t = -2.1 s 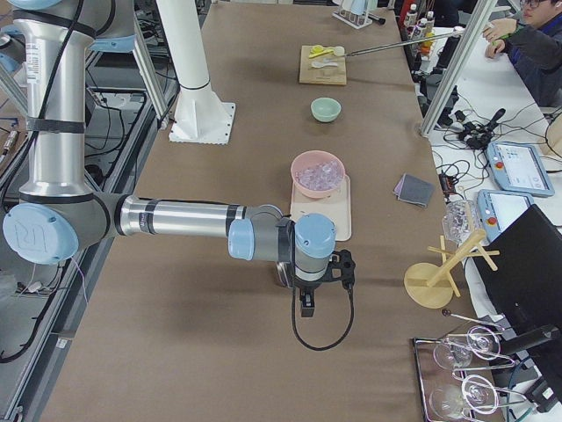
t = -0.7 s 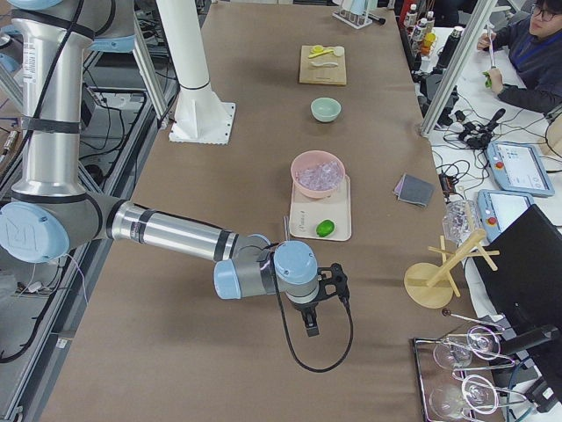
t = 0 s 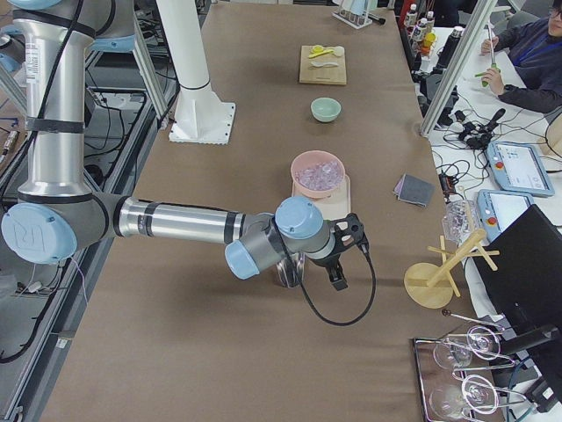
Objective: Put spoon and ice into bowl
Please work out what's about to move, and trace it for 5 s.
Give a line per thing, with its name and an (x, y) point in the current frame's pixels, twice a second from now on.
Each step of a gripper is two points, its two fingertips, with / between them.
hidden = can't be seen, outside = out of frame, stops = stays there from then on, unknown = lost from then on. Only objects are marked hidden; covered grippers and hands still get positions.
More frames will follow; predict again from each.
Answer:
clear ice cube: (328, 172) hidden hidden hidden (328, 172) (328, 172) (328, 172) (328, 172) (331, 156) (335, 139) (330, 130)
robot's right gripper: (332, 251)/(343, 281) (343, 202)/(352, 230) (351, 166)/(357, 189) (341, 147)/(344, 166) (331, 152)/(333, 167) (328, 160)/(330, 172) (327, 163)/(329, 174) (327, 168)/(329, 173) (329, 163)/(330, 167) (336, 135)/(337, 139) (332, 110)/(333, 114)

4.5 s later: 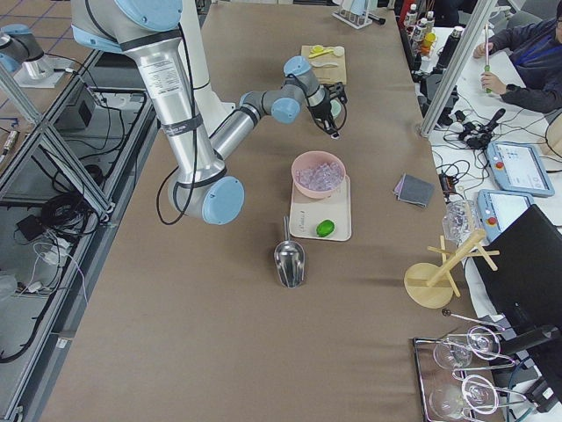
clear ice cube: (335, 137) (330, 129) (324, 121) (319, 113) (321, 113) (323, 113) (325, 113) hidden hidden hidden (325, 113)
robot's left gripper: outside outside outside outside outside outside/(324, 1) (324, 9)/(323, 15) (324, 29)/(325, 36) (329, 43)/(329, 51) (332, 50)/(332, 58) (331, 55)/(331, 62)
robot's right gripper: (336, 132)/(337, 136) (332, 109)/(332, 113) (328, 106)/(328, 109) (320, 110)/(320, 113) (318, 111)/(318, 114) (329, 99)/(330, 112) (343, 104)/(342, 118) (341, 115)/(342, 131) (336, 135)/(341, 153) (333, 166)/(341, 188) (321, 196)/(330, 221)

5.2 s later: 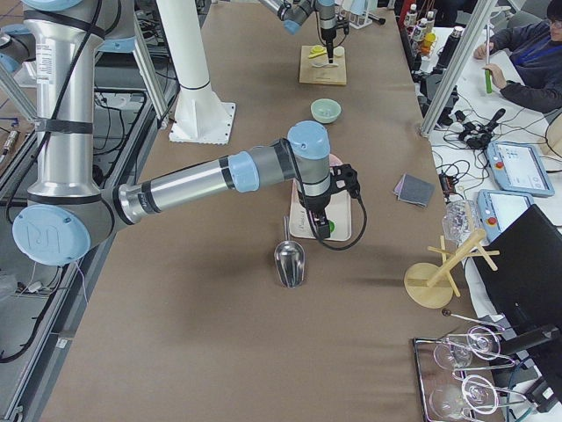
white spoon: (324, 64) (324, 64) (324, 64) (326, 65) (330, 68) (330, 79) (328, 96) (327, 104) stops
robot's left gripper: (330, 57)/(331, 64) (330, 63)/(331, 69) (331, 66)/(331, 69) (331, 67)/(331, 68) (337, 66)/(338, 67) (339, 83)/(340, 84) (336, 99)/(338, 100) (333, 100)/(337, 102) (333, 89)/(337, 94) (339, 53)/(339, 61) (343, 14)/(338, 22)
robot's right gripper: (313, 210)/(323, 236) (303, 225)/(310, 253) (302, 226)/(309, 254) (302, 226)/(309, 254) (292, 237)/(297, 266) (279, 251)/(281, 280) (278, 253)/(279, 282) (278, 253)/(279, 282) (277, 254)/(279, 284) (277, 256)/(278, 286) (276, 258)/(277, 288)

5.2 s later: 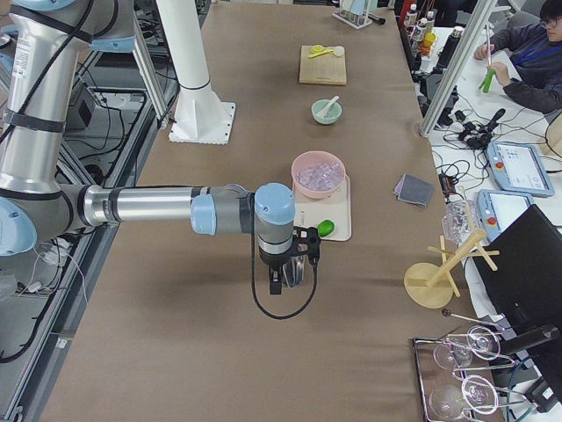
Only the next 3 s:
robot's left gripper: (342, 0)/(337, 9) outside outside outside stops

